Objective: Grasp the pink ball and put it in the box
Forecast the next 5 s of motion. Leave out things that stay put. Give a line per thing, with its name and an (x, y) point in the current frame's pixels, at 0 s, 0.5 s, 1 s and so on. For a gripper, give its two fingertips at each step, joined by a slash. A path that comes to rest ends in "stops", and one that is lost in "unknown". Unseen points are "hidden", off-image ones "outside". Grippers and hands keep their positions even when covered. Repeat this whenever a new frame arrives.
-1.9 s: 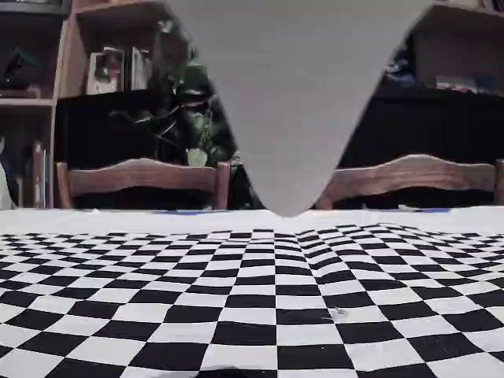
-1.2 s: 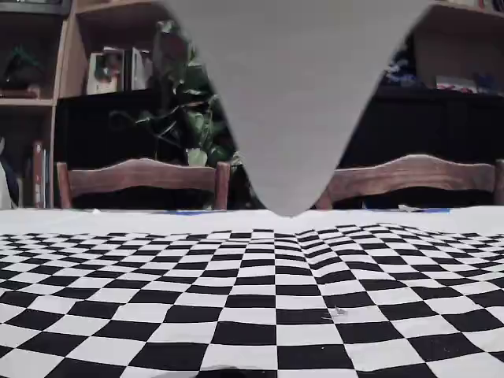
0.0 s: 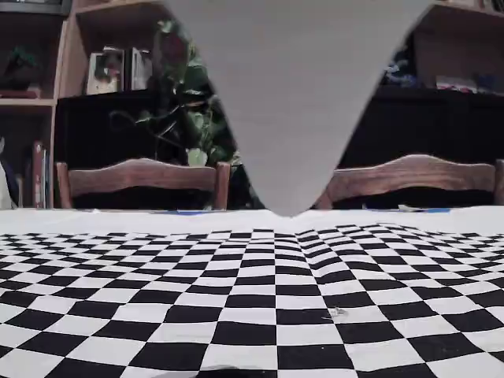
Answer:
robot gripper: (287, 211)/(288, 216) (287, 211)/(288, 216) (287, 211)/(288, 216) (286, 174)/(287, 178) (283, 99)/(285, 104) outside outside outside outside outside outside

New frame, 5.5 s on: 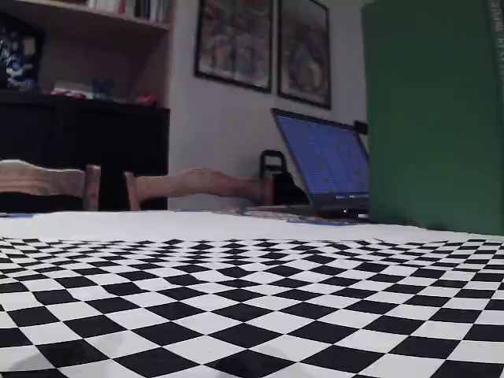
pink faceted ball: hidden hidden hidden (464, 272) (383, 275) (316, 276) (290, 277) (275, 277) (260, 278) stops
robot gripper: outside outside outside outside outside outside outside outside (142, 3)/(309, 4) (141, 31)/(309, 34) (139, 67)/(310, 71)

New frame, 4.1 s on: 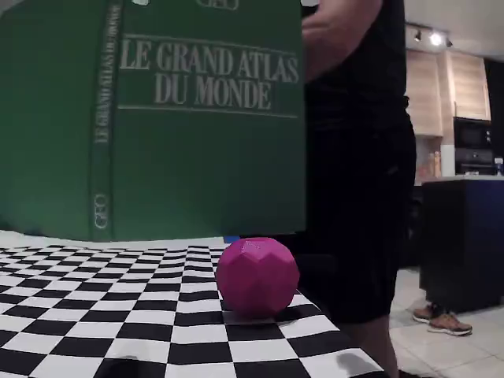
pink faceted ball: (257, 278) (257, 278) (257, 278) (257, 278) (252, 278) (247, 278) (243, 278) (239, 277) stops
robot gripper: (142, 3)/(309, 4) (140, 39)/(309, 41) (139, 74)/(310, 78) (138, 109)/(310, 115) (141, 133)/(310, 139) (145, 157)/(309, 163) (148, 178)/(308, 184) (152, 197)/(308, 203) (157, 214)/(306, 220) (161, 230)/(305, 236) (163, 244)/(304, 251)

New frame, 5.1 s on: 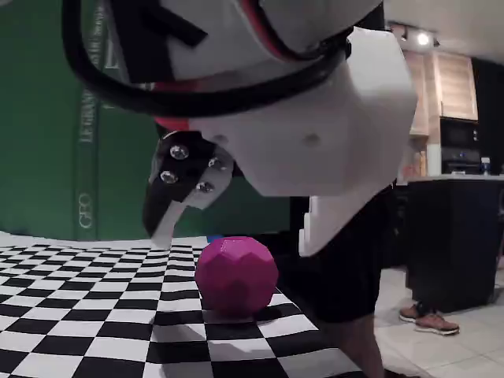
pink faceted ball: (236, 277) (236, 277) (238, 277) (244, 277) (248, 276) stops
robot gripper: (163, 247)/(304, 254) (167, 260)/(303, 267) (170, 267)/(303, 275) (170, 266)/(302, 274) (170, 269)/(302, 276) (168, 284)/(304, 292) (165, 299)/(306, 307) (165, 299)/(306, 307) (166, 299)/(306, 307) (167, 297)/(305, 305) (169, 287)/(304, 294)

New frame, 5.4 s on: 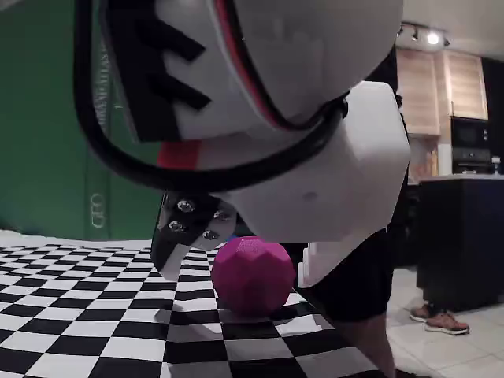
pink faceted ball: (253, 276) (259, 272) (264, 258) (264, 200) (263, 143) (262, 94) (262, 82) (262, 69) (262, 54) (262, 39) (262, 24)
robot gripper: (172, 279)/(303, 286) (198, 279)/(306, 282) (219, 268)/(308, 268) (219, 211)/(306, 211) (219, 155)/(304, 155) (220, 108)/(303, 108) (219, 96)/(304, 96) (218, 84)/(304, 84) (218, 70)/(304, 70) (218, 56)/(305, 55) (218, 42)/(305, 42)

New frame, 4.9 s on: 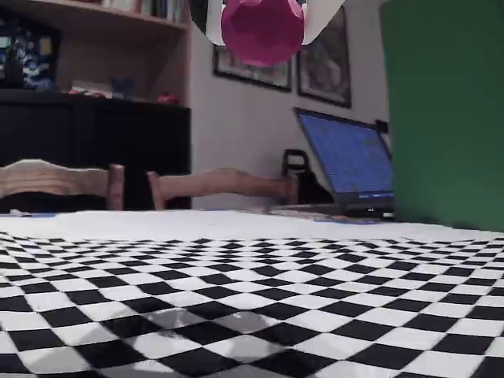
pink faceted ball: (262, 26) (261, 17) (261, 10) (261, 7) (261, 5) (261, 3) stops
robot gripper: (218, 44)/(305, 43) (218, 35)/(304, 35) (217, 28)/(304, 27) (217, 26)/(304, 25) (217, 24)/(304, 23) (218, 19)/(304, 18) outside outside outside outside (216, 12)/(306, 12)

